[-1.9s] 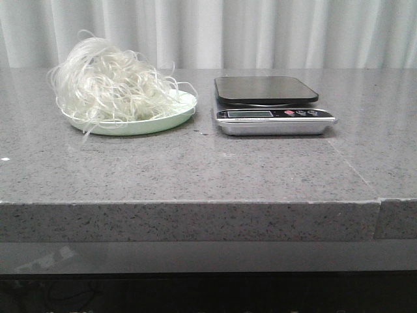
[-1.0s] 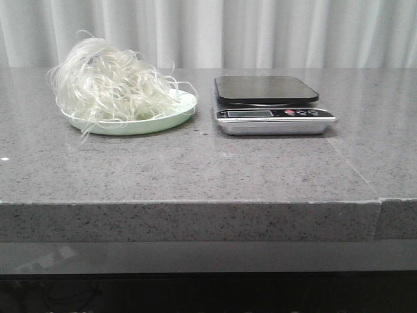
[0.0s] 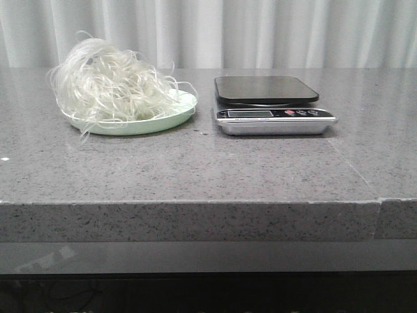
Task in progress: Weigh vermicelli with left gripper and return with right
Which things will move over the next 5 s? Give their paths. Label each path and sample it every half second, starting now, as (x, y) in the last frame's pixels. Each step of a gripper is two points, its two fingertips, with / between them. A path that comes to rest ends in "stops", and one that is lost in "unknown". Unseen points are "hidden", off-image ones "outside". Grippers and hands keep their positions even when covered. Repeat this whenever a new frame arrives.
white vermicelli bundle: (112, 86) (112, 86) (112, 86) (112, 86) (113, 87) (115, 90) (112, 86) (117, 34) hidden hidden (277, 55)
left gripper: outside outside outside outside (26, 44)/(71, 48) (58, 70)/(90, 71) (66, 68)/(90, 71) outside outside outside (256, 11)/(276, 11)

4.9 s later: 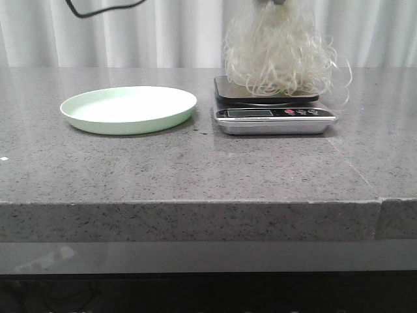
white vermicelli bundle: (278, 53) (275, 60) (274, 61) (274, 61) (274, 62) (274, 62) (274, 62) (272, 63) (271, 65) (269, 67) hidden
left gripper: (262, 5)/(280, 5) (237, 32)/(263, 35) outside outside outside outside outside outside outside outside outside
right gripper: outside outside outside outside outside outside (287, 16)/(334, 11) (283, 24)/(325, 20) (277, 38)/(310, 34) (271, 51)/(295, 48) outside

